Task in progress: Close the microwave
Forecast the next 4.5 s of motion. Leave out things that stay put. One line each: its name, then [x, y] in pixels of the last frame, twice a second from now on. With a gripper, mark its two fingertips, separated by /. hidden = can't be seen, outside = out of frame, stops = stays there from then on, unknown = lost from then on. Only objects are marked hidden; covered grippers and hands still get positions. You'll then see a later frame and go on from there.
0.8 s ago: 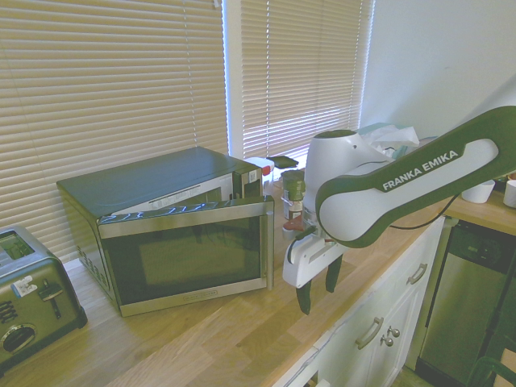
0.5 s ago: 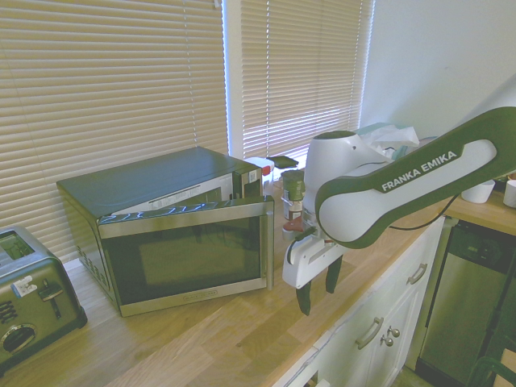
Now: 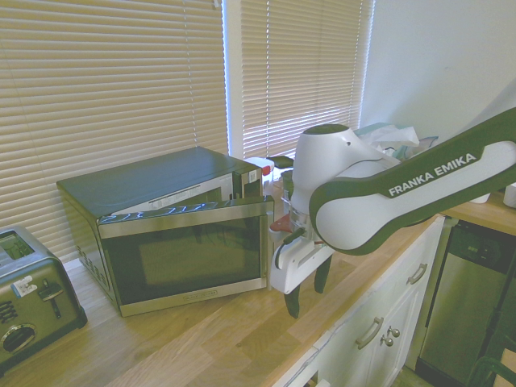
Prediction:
microwave door: [190, 255] [190, 255] [190, 255] [190, 254] [188, 251] [185, 245] [182, 242] stops
robot gripper: [295, 317]/[319, 293] [269, 307]/[296, 282] [243, 295]/[274, 269] [222, 277]/[256, 255] [209, 254]/[245, 239] [202, 233]/[239, 223] [199, 228]/[234, 218] [196, 223]/[231, 214] [214, 238]/[248, 228] [243, 255]/[271, 243]

